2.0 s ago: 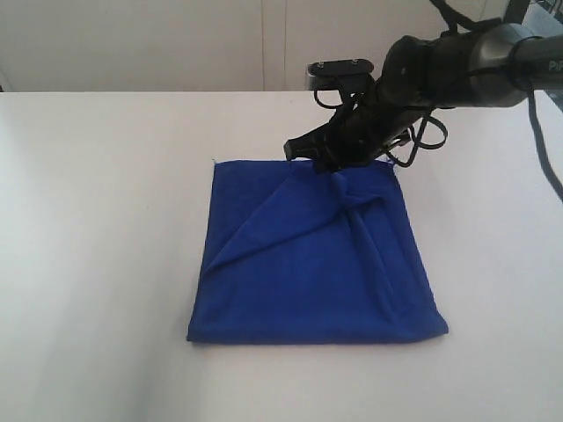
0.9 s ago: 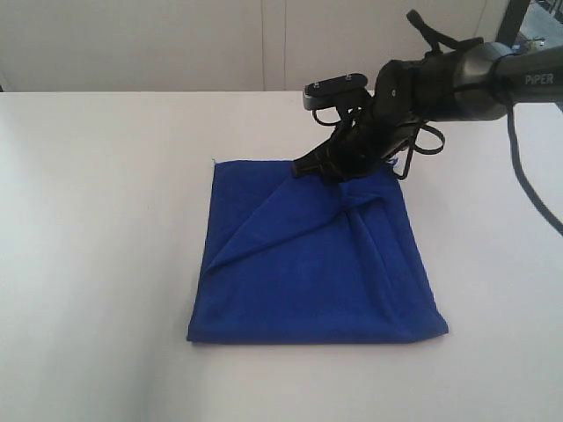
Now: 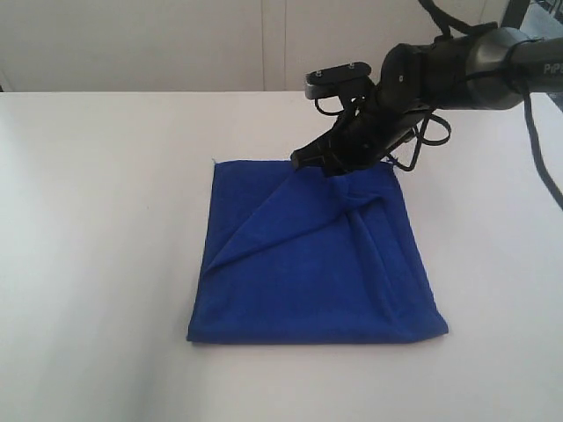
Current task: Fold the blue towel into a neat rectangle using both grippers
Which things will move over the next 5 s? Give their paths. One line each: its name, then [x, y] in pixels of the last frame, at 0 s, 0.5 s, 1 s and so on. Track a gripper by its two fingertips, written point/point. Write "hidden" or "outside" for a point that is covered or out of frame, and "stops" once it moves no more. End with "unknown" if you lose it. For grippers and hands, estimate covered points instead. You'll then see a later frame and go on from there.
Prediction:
robot's right gripper: [322, 173]/[333, 171] [324, 188]/[336, 184] [324, 190]/[325, 190] [304, 194]/[304, 194] [307, 164]/[325, 163] [328, 176]/[345, 174] [319, 188]/[337, 186] [320, 196]/[320, 196] [278, 201]/[279, 201] [286, 192]/[305, 189] [276, 213]/[302, 207]

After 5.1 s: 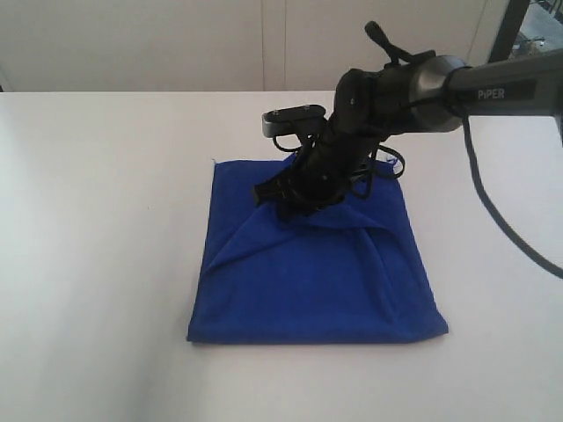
robot's right gripper: [277, 216]/[303, 210] [317, 184]/[318, 184] [376, 160]/[376, 160] [363, 170]/[386, 165] [353, 156]/[375, 148] [345, 178]/[368, 170] [346, 187]/[372, 177] [360, 185]/[378, 176] [369, 179]/[370, 178] [394, 169]/[395, 169] [392, 171]/[393, 171]

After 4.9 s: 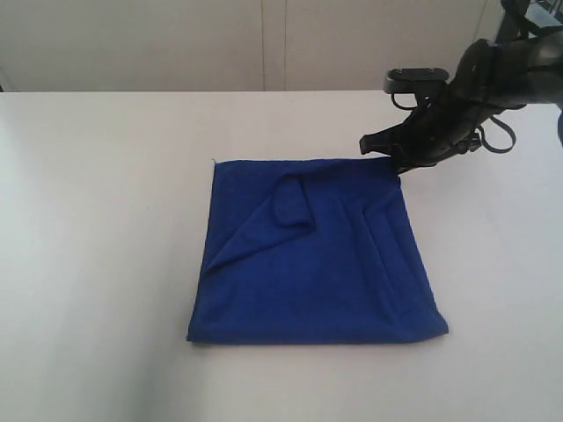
blue towel: [312, 257] [313, 255] [317, 254] [318, 254] [318, 254] [318, 254] [318, 253] [319, 250] [321, 242] [324, 222] [334, 241]
robot's left gripper: outside outside [144, 191]/[147, 191] [248, 193]/[251, 192] [273, 217]/[298, 209] [279, 224]/[303, 214] [289, 219]/[292, 217] [277, 185]/[280, 185] [224, 155]/[227, 156] [166, 152]/[169, 155] [191, 138]/[194, 139]
robot's right gripper: [392, 170]/[393, 170] [405, 168]/[405, 168] [412, 169]/[413, 169] [416, 171]/[416, 171] [416, 171]/[416, 171] [416, 171]/[416, 171] [416, 171]/[416, 171] [413, 161]/[414, 161] [445, 132]/[445, 131] [485, 101]/[486, 101] [543, 135]/[543, 135]

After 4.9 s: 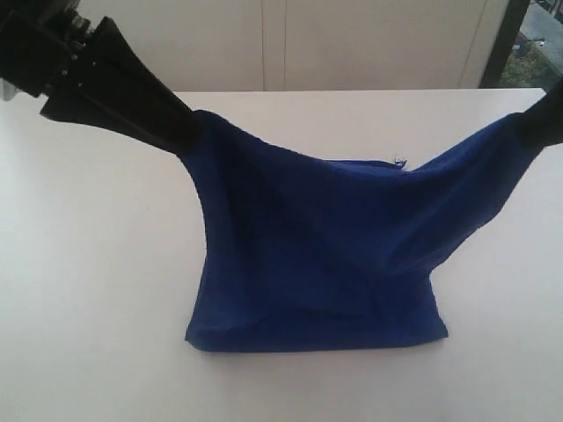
blue towel: [333, 237] [337, 255] [333, 264] [333, 281] [340, 298] [331, 277] [324, 249] [321, 228] [320, 227] [320, 231] [320, 232]
robot's left gripper: [187, 139]/[189, 141] [174, 200]/[176, 201] [161, 233]/[163, 235] [119, 231]/[121, 233] [135, 229]/[138, 231] [166, 182]/[170, 183] [191, 138]/[195, 139] [208, 109]/[212, 110] [217, 108]/[221, 109] [229, 140]/[232, 141] [230, 139]/[233, 141]
robot's right gripper: [530, 131]/[531, 131] [554, 157]/[555, 157] [538, 189]/[539, 189] outside [552, 252]/[553, 252] [486, 197]/[487, 197] [464, 136]/[465, 136] [445, 108]/[445, 108] [421, 101]/[422, 101] [402, 132]/[403, 132] [402, 127]/[403, 127]

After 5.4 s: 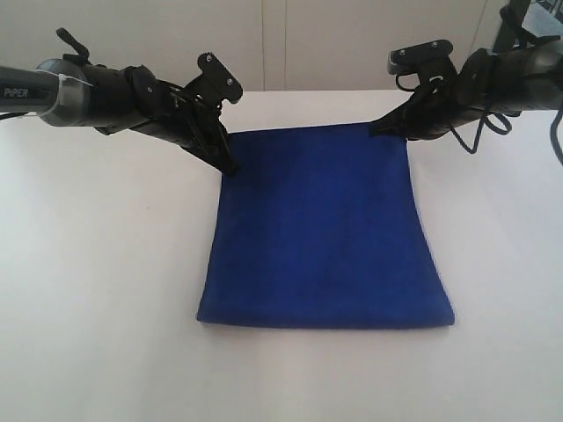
robot's left gripper: [230, 139]/[232, 141] [229, 130]/[232, 133] [228, 140]/[230, 142] [225, 139]/[230, 145] [228, 118]/[235, 124] [241, 186]/[243, 187] [243, 189]/[245, 190] stops
robot's right gripper: [401, 131]/[402, 131] [402, 119]/[403, 119] [392, 130]/[392, 130] [385, 126]/[402, 123] [377, 107]/[383, 107] [366, 135]/[369, 134] [369, 142]/[372, 142] [390, 139]/[393, 138] [378, 131]/[381, 131] [383, 143]/[386, 143] [390, 138]/[393, 137]

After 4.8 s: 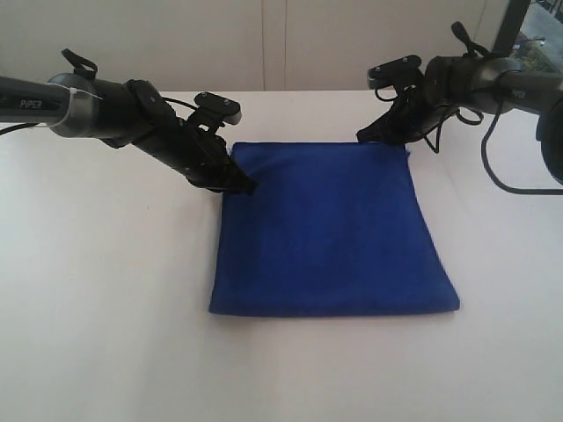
robot's left gripper: [243, 191]/[245, 192] [243, 191]/[245, 192] [237, 178]/[239, 179] [227, 230]/[229, 231] [239, 269]/[242, 270] [232, 291]/[234, 293] stops
robot's right gripper: [389, 141]/[392, 140] [398, 118]/[402, 117] [404, 155]/[407, 155] [397, 191]/[397, 191] [362, 254]/[362, 254] [362, 265]/[362, 265] [372, 295]/[372, 295] [383, 295]/[383, 295] [405, 295]/[405, 295] [425, 294]/[425, 294] [437, 298]/[438, 297]

